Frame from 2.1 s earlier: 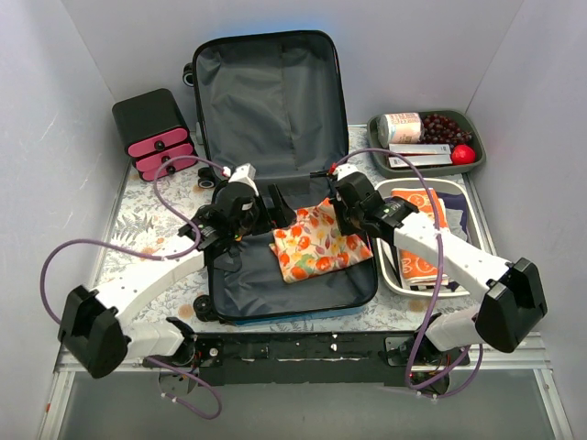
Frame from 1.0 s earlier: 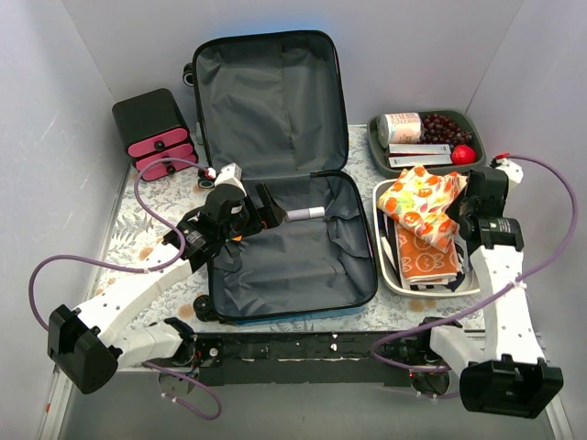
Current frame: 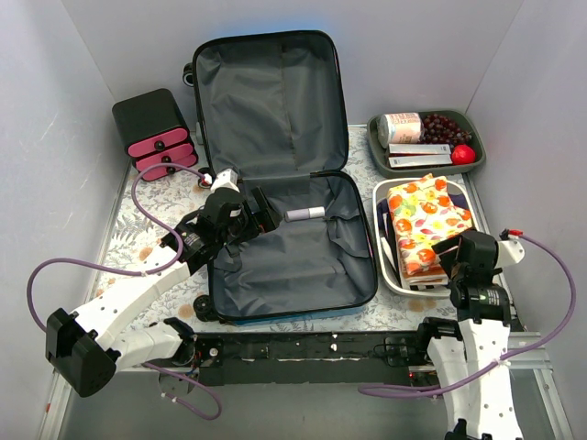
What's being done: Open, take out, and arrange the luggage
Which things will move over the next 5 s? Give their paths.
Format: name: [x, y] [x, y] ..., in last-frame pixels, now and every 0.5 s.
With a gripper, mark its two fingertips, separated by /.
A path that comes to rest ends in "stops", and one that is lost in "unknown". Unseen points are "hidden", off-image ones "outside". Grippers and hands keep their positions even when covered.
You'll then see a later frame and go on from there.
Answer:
orange floral cloth: [429, 223] [431, 225] [431, 228] [433, 229] [435, 230] [438, 227] [442, 226] stops
robot's left gripper: [250, 228]/[280, 216] [248, 230]/[278, 219] [244, 235]/[274, 222] [241, 241]/[271, 227] [231, 241]/[263, 229] [181, 180]/[211, 159] [143, 138]/[169, 119] [149, 164]/[174, 145] [151, 153]/[167, 141] [152, 152]/[167, 141] [157, 152]/[165, 146]
robot's right gripper: [443, 243]/[458, 265] [423, 194]/[453, 205] [412, 226]/[439, 241] [413, 221]/[440, 235] [390, 209]/[421, 214] [361, 221]/[389, 213] [355, 220]/[380, 212] [357, 217]/[383, 211] [358, 219]/[385, 212] [361, 218]/[389, 211] [364, 216]/[393, 209]

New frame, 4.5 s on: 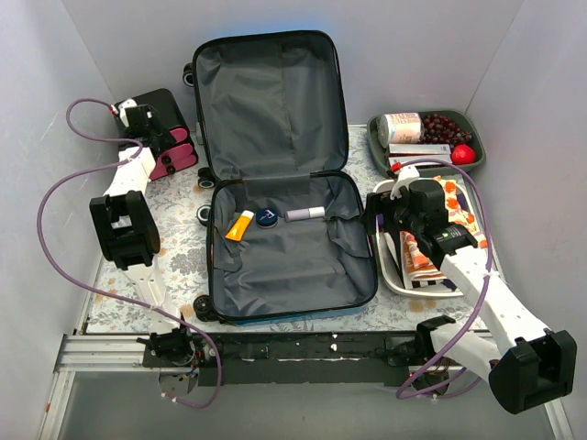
orange tube: [239, 226] [239, 226] [239, 226] [239, 226] [239, 226] [239, 226] [240, 226] [241, 224] [241, 219] [234, 177] [178, 160]
top pink drawer: [158, 142] [159, 146] [161, 150] [162, 153] [162, 156] stops
robot's left gripper: [153, 152]/[167, 141] [157, 152]/[165, 146] [161, 164]/[169, 158] [168, 176]/[176, 170] [170, 179]/[195, 160] [235, 200]/[266, 196] [231, 222]/[255, 222] [230, 228]/[247, 228] [240, 221]/[244, 221] [232, 171]/[238, 170] [165, 158]/[168, 154]
robot's right gripper: [361, 217]/[389, 210] [364, 215]/[393, 209] [365, 214]/[394, 207] [366, 219]/[395, 211] [370, 220]/[400, 213] [367, 221]/[397, 213] [367, 223]/[397, 214] [365, 223]/[395, 214] [366, 223]/[396, 214] [368, 222]/[399, 213] [375, 219]/[407, 211]

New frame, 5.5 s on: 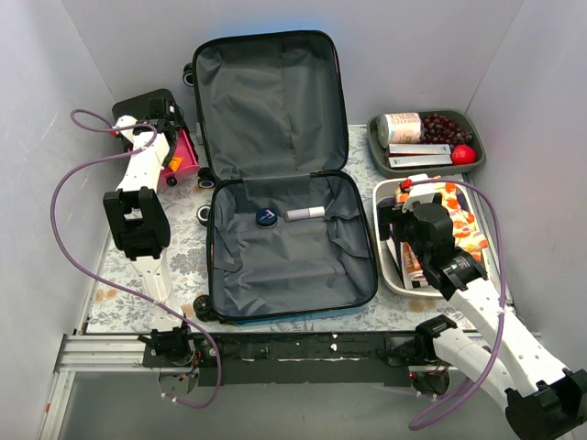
top pink drawer: [163, 159] [163, 159] [163, 159] [163, 159] [163, 159] [162, 152] [158, 144] stops
robot's left gripper: [161, 163]/[163, 157] [159, 167]/[166, 151] [151, 161]/[164, 136] [169, 202]/[186, 185] [174, 197]/[185, 188] [168, 178]/[177, 172] [156, 157]/[167, 149] [156, 166]/[170, 153] [160, 167]/[175, 157] stops

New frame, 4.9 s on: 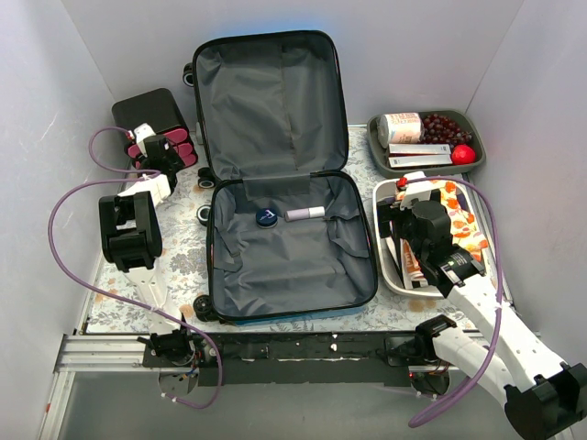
lavender bottle with white cap: [305, 214] [305, 214] [305, 214] [305, 214] [305, 214] [305, 214] [305, 214] [304, 214] [302, 211] [284, 205] [235, 189]
middle pink drawer: [164, 157] [164, 157] [164, 161] [164, 165] [165, 169] stops
robot's left gripper: [160, 169]/[172, 161] [161, 166]/[170, 160] [163, 171]/[171, 165] [166, 188]/[173, 182] [156, 187]/[179, 165] [269, 187]/[298, 191] [296, 211]/[318, 220] [297, 210]/[311, 216] [301, 212]/[308, 216] [294, 194]/[302, 199] [178, 151]/[186, 143]

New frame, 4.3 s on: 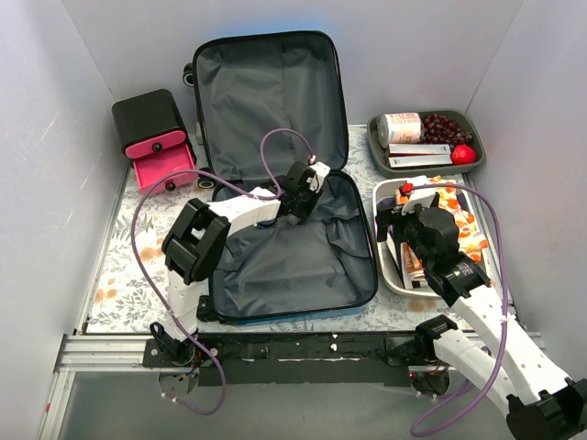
lavender bottle with white cap: [301, 210] [252, 194] [203, 179] [163, 166] [165, 168] [167, 174] [168, 177] [168, 177] [168, 176] [167, 169] [165, 158]
robot's left gripper: [299, 207]/[307, 212] [233, 147]/[244, 144] [162, 176]/[165, 167] [156, 175]/[158, 166] [160, 175]/[162, 167] [162, 177]/[164, 160] [163, 176]/[170, 145] [168, 214]/[186, 189] [171, 202]/[181, 191] [167, 199]/[177, 189] [152, 169]/[162, 157]

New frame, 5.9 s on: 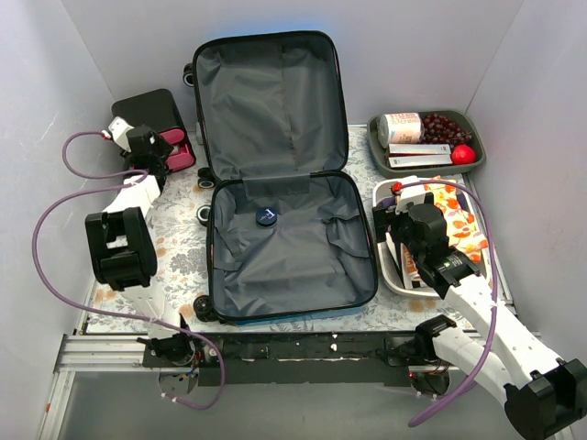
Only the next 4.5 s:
robot's left gripper: [151, 156]/[161, 144] [163, 175]/[168, 168] [165, 173]/[169, 166] [167, 192]/[176, 179] [164, 181]/[174, 170] [164, 178]/[170, 169] [163, 178]/[171, 167] [166, 175]/[171, 168] [167, 184]/[172, 177] [172, 198]/[176, 190]

